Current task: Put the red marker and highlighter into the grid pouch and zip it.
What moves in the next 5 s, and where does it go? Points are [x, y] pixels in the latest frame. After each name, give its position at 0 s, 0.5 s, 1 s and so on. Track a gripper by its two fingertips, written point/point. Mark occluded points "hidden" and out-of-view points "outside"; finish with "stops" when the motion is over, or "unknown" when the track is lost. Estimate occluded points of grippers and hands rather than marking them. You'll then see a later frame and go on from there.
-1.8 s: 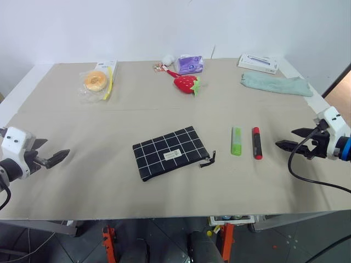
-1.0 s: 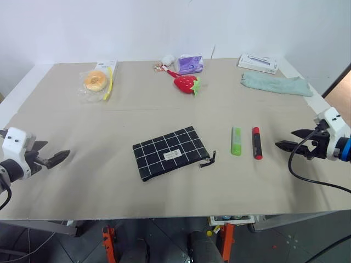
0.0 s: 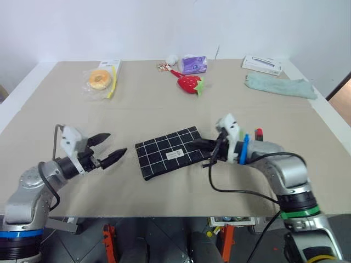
left gripper: [111, 134]/[127, 148] [126, 140]/[136, 157] [142, 145]/[146, 166] [152, 152]/[152, 168] [159, 161]/[157, 165] [160, 160]/[157, 164] [162, 160]/[160, 164] [163, 160]/[161, 164] [163, 161]/[161, 164] [163, 160]/[161, 163] [165, 157]/[163, 160]
right gripper: [191, 144]/[194, 141] [190, 147]/[192, 145] [189, 151]/[190, 149] [187, 153]/[189, 151] [186, 153]/[187, 151] [189, 148]/[192, 144] [199, 157]/[211, 149] [204, 157]/[209, 153] [198, 162]/[199, 159] [191, 164]/[192, 161] [191, 164]/[193, 161]

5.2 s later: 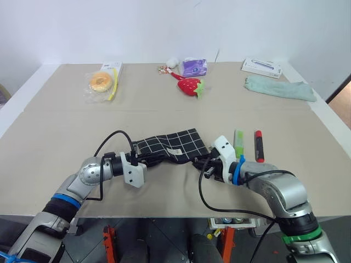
black grid zipper pouch: [172, 148] [174, 148] [171, 148] [171, 145] [170, 141] [169, 138] [172, 140] [177, 143] [175, 140] [184, 124] [188, 124]
left gripper: [166, 155]/[163, 159] [167, 158]/[165, 162] [168, 155]/[166, 159] [169, 152]/[167, 156] [170, 148]/[169, 152] [172, 144]/[170, 148] [171, 148]/[169, 152] [170, 153]/[167, 157] [169, 144]/[167, 147] [169, 124]/[169, 128] [173, 123]/[173, 127]
right gripper: [192, 164]/[194, 161] [193, 167]/[195, 163] [188, 166]/[189, 162] [186, 164]/[188, 160] [184, 161]/[185, 158] [181, 158]/[183, 155] [173, 155]/[175, 151] [172, 154]/[174, 150] [190, 147]/[205, 129] [241, 141]/[257, 139] [250, 154]/[260, 152]

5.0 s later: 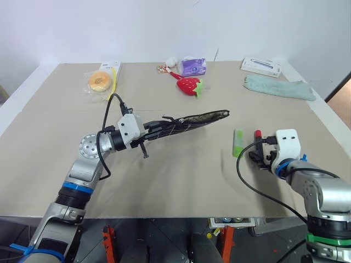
black grid zipper pouch: [188, 124] [189, 124] [188, 132] [189, 130] [190, 131] [192, 131] [190, 132] [190, 131] [190, 129] [190, 128] [187, 124]
red-capped marker: [259, 146] [267, 125] [230, 121] [233, 125] [228, 125] [212, 129] hidden hidden hidden [205, 125] [201, 119]
left gripper: [173, 123]/[173, 127] [173, 123]/[173, 127] [175, 128]/[175, 131] [177, 129]/[177, 133] [178, 129]/[178, 133] [180, 130]/[180, 133] [181, 131]/[181, 134] [180, 128]/[180, 132] [179, 125]/[179, 128] [177, 121]/[178, 125] [176, 119]/[177, 123]
right gripper: [250, 154]/[260, 152] [268, 138]/[273, 135] [242, 125]/[243, 116] [246, 129]/[247, 120] [240, 129]/[240, 120] [221, 133]/[222, 124] [200, 133]/[200, 126] [210, 128]/[212, 115] [225, 122]/[230, 102] [240, 116]/[248, 88] [241, 131]/[257, 117]

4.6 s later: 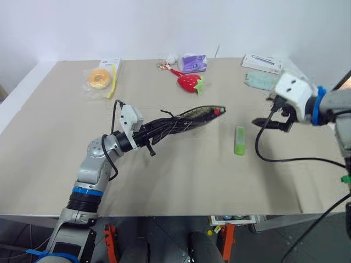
black grid zipper pouch: [186, 123] [188, 124] [189, 124] [189, 124] [189, 125] [190, 126] [190, 126] [190, 125] [188, 125] [187, 126] [191, 129]
green highlighter: [237, 142] [237, 142] [237, 142] [237, 139] [232, 126] [222, 103] [215, 111] [209, 118] [203, 123] [203, 126] [207, 129]
left gripper: [175, 119]/[177, 123] [176, 120]/[177, 123] [176, 120]/[177, 124] [176, 120]/[177, 124] [176, 120]/[177, 124] [177, 121]/[178, 125] [178, 121]/[179, 125] [178, 122]/[179, 126] [178, 123]/[179, 127] [178, 124]/[179, 128] [180, 126]/[181, 130]
right gripper: [252, 122]/[267, 99] [238, 134]/[255, 121] [227, 144]/[245, 141] [228, 146]/[241, 143] [234, 136]/[241, 131] [232, 112]/[234, 98] [225, 118]/[227, 105] [218, 123]/[219, 111] [209, 127]/[210, 116] [209, 130]/[209, 119] [215, 135]/[216, 123]

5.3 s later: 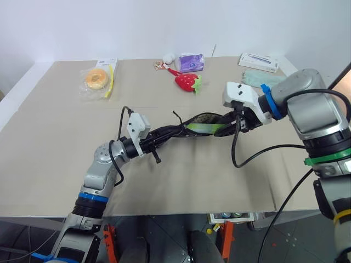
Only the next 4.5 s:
black grid zipper pouch: [191, 128] [188, 127] [184, 125] [191, 130] [194, 127] [192, 128] [190, 129] [191, 133] [188, 147] [186, 158]
green highlighter: [208, 129] [203, 130] [193, 128] hidden hidden hidden hidden hidden hidden hidden
left gripper: [180, 127]/[182, 130] [180, 127]/[181, 131] [180, 130]/[180, 134] [181, 129]/[182, 133] [179, 123]/[181, 127] [179, 125]/[180, 128] [178, 126]/[180, 130] [178, 131]/[179, 135] [173, 140]/[174, 155] [172, 144]/[175, 171]
right gripper: [214, 135]/[217, 123] [206, 136]/[209, 123] [196, 133]/[196, 117] [199, 131]/[195, 107] [203, 126]/[196, 96] [209, 117]/[205, 98] [214, 108]/[214, 101] [224, 103]/[227, 95] [238, 112]/[246, 97] [243, 118]/[257, 101]

